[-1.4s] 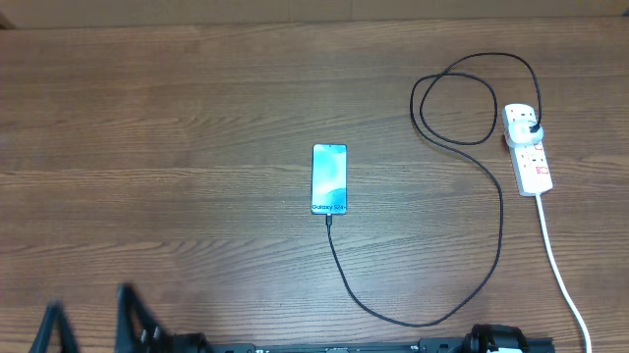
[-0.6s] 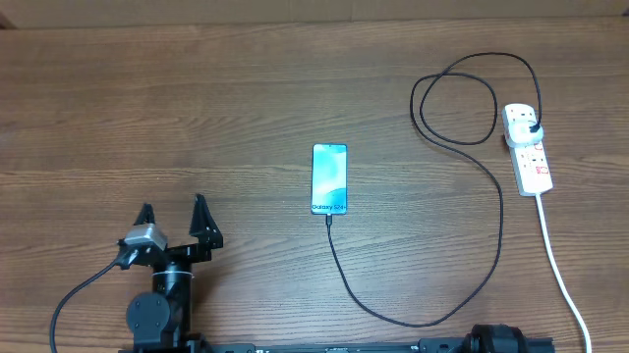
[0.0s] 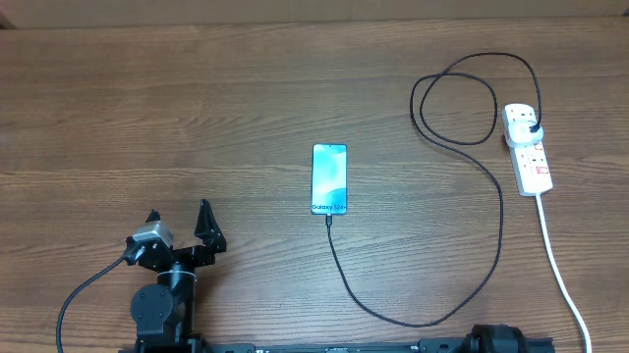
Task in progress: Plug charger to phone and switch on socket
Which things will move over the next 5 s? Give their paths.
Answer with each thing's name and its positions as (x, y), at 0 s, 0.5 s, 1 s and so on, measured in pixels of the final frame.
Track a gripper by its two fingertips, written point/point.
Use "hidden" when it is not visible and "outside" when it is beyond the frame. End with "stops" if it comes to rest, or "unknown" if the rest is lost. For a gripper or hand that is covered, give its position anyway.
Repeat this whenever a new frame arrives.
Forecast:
robot's right gripper: outside outside outside outside outside (569, 325)/outside (481, 205)/(528, 196) (468, 200)/(511, 195) (480, 195)/(525, 193) (481, 185)/(525, 186) (487, 184)/(530, 187)

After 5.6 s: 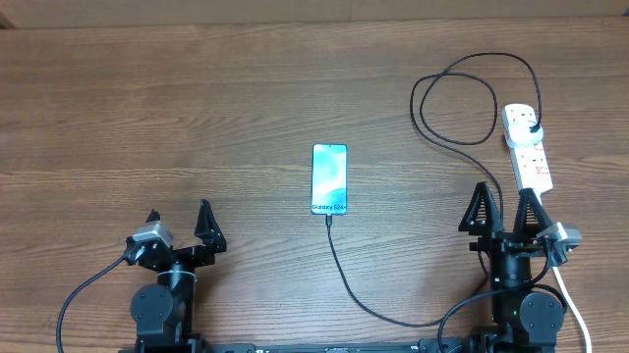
robot's right gripper: (484, 184)/(526, 190) (479, 186)/(520, 195) (475, 190)/(516, 200) (470, 191)/(515, 199) (465, 192)/(511, 198) stops

